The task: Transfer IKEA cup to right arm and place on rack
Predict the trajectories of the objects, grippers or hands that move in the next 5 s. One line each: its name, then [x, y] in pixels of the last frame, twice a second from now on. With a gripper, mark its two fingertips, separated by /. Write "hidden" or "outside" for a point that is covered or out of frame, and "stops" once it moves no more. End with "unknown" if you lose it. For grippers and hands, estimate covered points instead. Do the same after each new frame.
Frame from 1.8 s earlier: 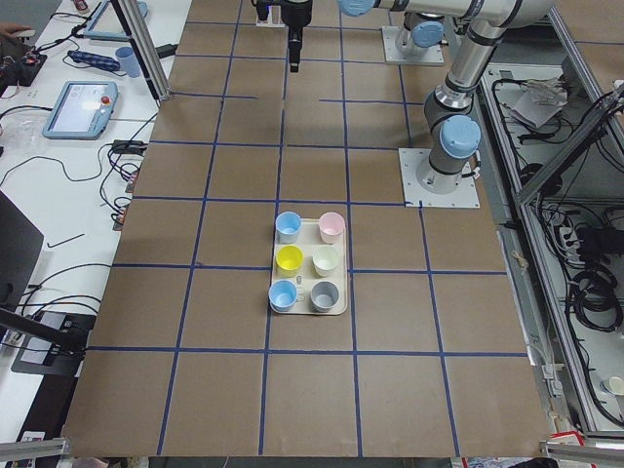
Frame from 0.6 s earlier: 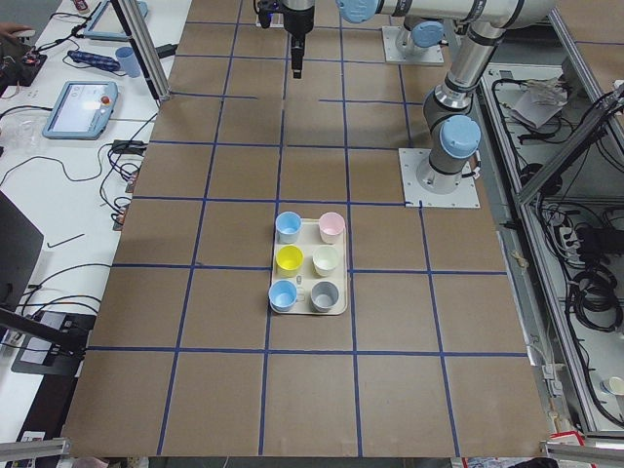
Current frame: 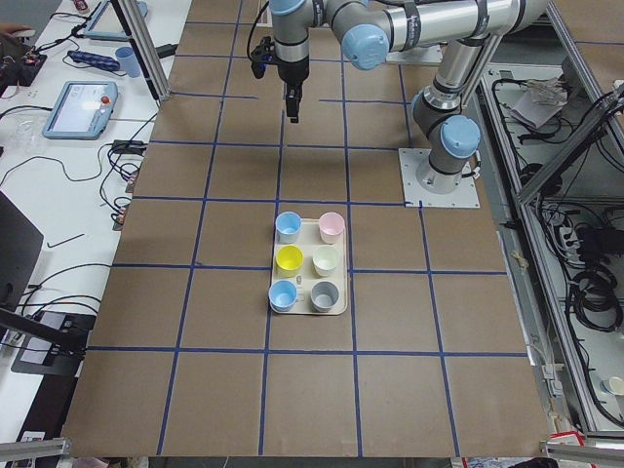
robot's left gripper: [295, 126]/[298, 102] [286, 181]/[293, 156] [282, 230]/[291, 204] [277, 241]/[287, 215] [273, 241]/[283, 217] [273, 244]/[283, 219] [276, 247]/[285, 222] [280, 248]/[288, 228] [284, 243]/[288, 235] [285, 238]/[285, 237] [283, 216]/[283, 215]

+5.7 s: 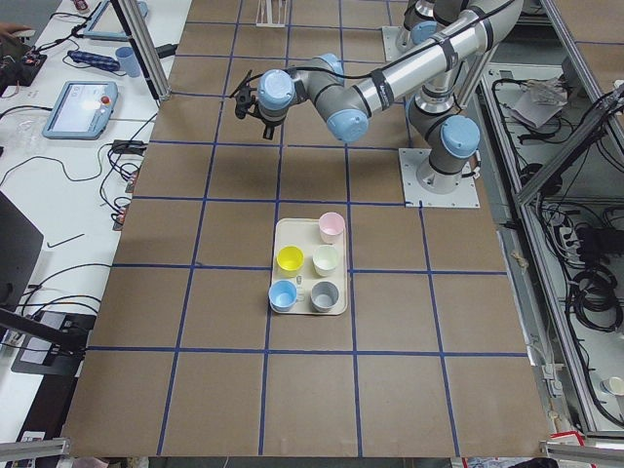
light blue cup: hidden [277, 59] [286, 39] [296, 16] [302, 2] hidden hidden hidden hidden hidden hidden
robot's left gripper: [272, 129]/[272, 128] [277, 74]/[277, 73] [287, 33]/[287, 32] [300, 13]/[300, 12] [306, 3]/[306, 2] outside outside outside outside outside outside

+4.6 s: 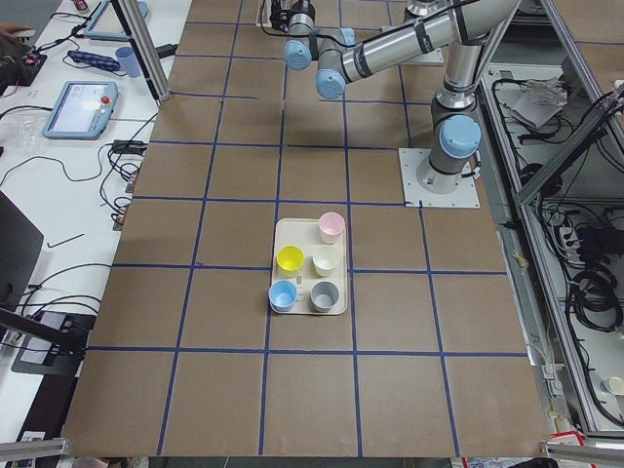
robot's left gripper: outside outside [305, 5]/outside [296, 14]/outside [281, 45]/[277, 16] [273, 91]/[268, 64] [272, 99]/[269, 76] [282, 76]/[283, 58] [287, 72]/[288, 53] [287, 76]/[290, 56] [285, 73]/[285, 52]

